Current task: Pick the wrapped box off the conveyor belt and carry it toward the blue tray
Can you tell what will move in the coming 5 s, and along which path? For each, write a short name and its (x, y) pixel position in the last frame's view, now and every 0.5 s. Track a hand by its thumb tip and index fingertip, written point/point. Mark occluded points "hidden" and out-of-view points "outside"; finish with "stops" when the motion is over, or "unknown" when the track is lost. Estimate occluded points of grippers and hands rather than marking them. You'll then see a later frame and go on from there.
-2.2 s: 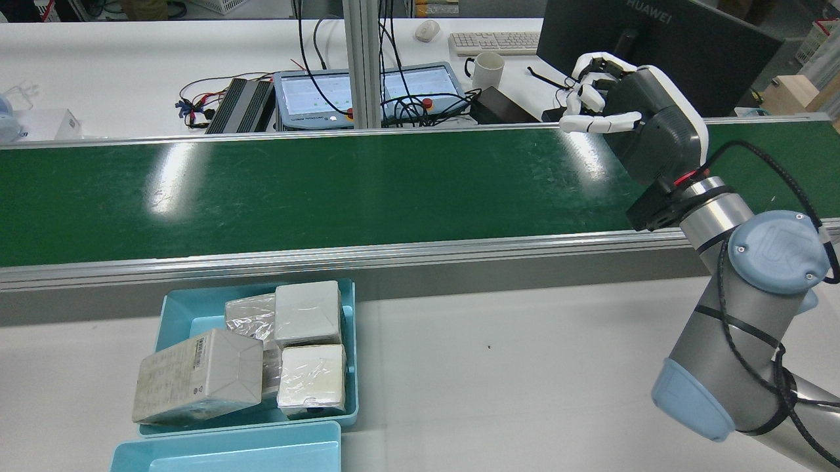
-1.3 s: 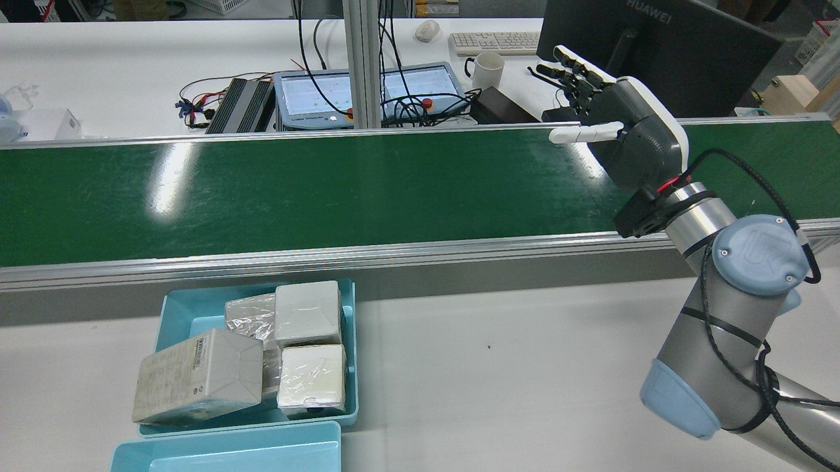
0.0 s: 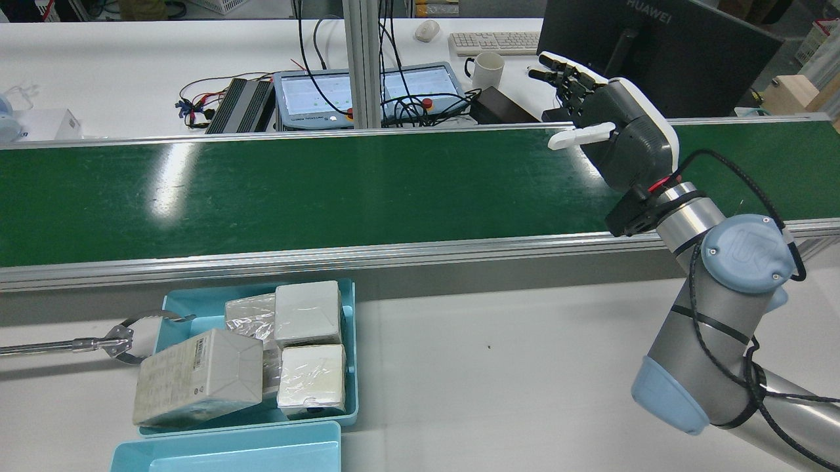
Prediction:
plastic-wrapped box with dark markings: hidden hidden hidden hidden (4, 176) (12, 167) (23, 164) (47, 160) (73, 158) (96, 157) (117, 156)
blue tray holding packages: (251, 357) (251, 357) (233, 358) (212, 361) hidden hidden hidden hidden hidden hidden hidden
empty blue tray: (226, 468) (226, 468) (223, 469) (222, 469) (222, 469) (222, 469) (222, 469) (220, 448) (225, 407) (235, 371) (235, 371)
large wrapped box with barcode: (198, 376) (198, 383) (180, 385) (161, 388) hidden hidden hidden hidden hidden hidden hidden
crinkled plastic packet: (255, 344) (255, 344) (230, 340) (208, 340) hidden hidden hidden hidden hidden hidden hidden
small white wrapped pack: (308, 313) (308, 313) (283, 303) (264, 302) hidden hidden hidden hidden hidden hidden hidden
small white wrapped pack: (312, 379) (312, 379) (297, 362) (277, 359) hidden hidden hidden hidden hidden hidden hidden
five-fingered robot hand: (549, 144)/(539, 55) (545, 142)/(539, 52) (543, 144)/(539, 52) (545, 144)/(539, 52) (543, 142)/(539, 52) (545, 144)/(538, 55) (544, 146)/(536, 57) (538, 152)/(530, 65) (523, 152)/(518, 69) (508, 147)/(504, 67) (507, 147)/(504, 67)

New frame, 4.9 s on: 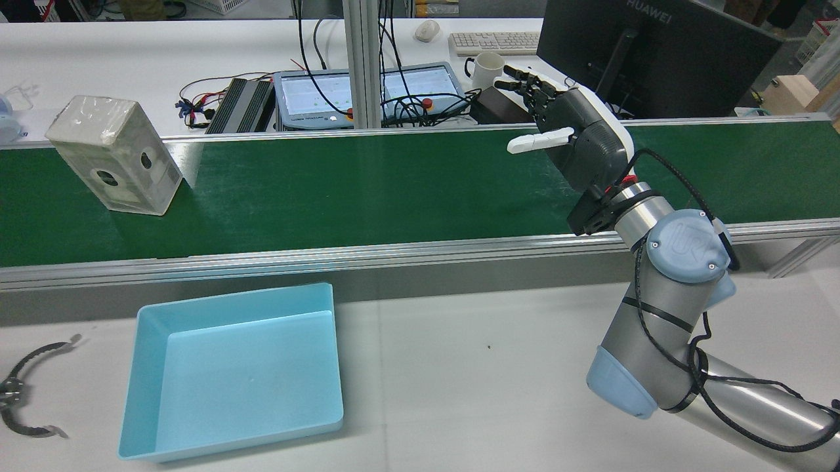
plastic-wrapped box with dark markings: (117, 156) (146, 155) (174, 154) (199, 153) (223, 152) (247, 151) (270, 150) (302, 149) (322, 148) (352, 147) (379, 145)
five-fingered robot hand: (507, 147)/(504, 67) (507, 146)/(503, 65) (499, 150)/(495, 69) (493, 152)/(486, 72) (489, 151)/(478, 73) (484, 151)/(470, 73) (474, 151)/(467, 75) (459, 151)/(463, 77) (459, 155)/(462, 75) (436, 155)/(449, 80) (412, 156)/(425, 81)

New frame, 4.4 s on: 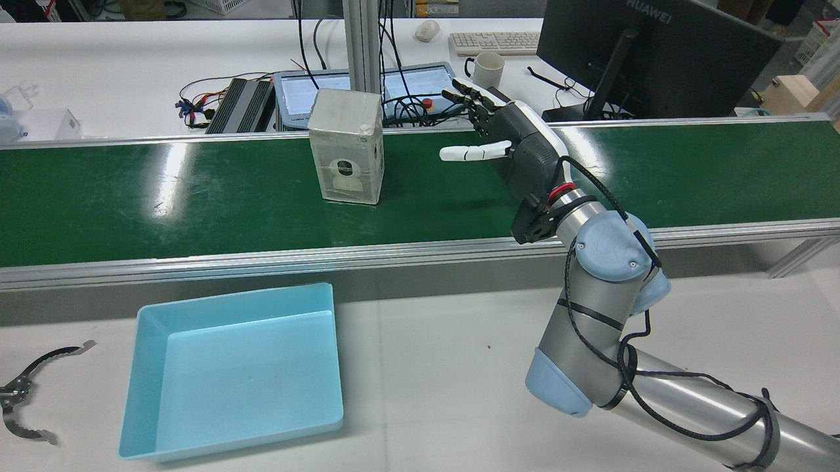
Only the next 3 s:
plastic-wrapped box with dark markings: (348, 147) (375, 145) (399, 145) (404, 147) (401, 148) (356, 161) (291, 256)
five-fingered robot hand: (440, 155)/(453, 80) (415, 155)/(428, 81) (395, 156)/(409, 82) (397, 156)/(415, 87) (392, 151)/(413, 88) (348, 147)/(369, 93) (274, 244)/(301, 181)

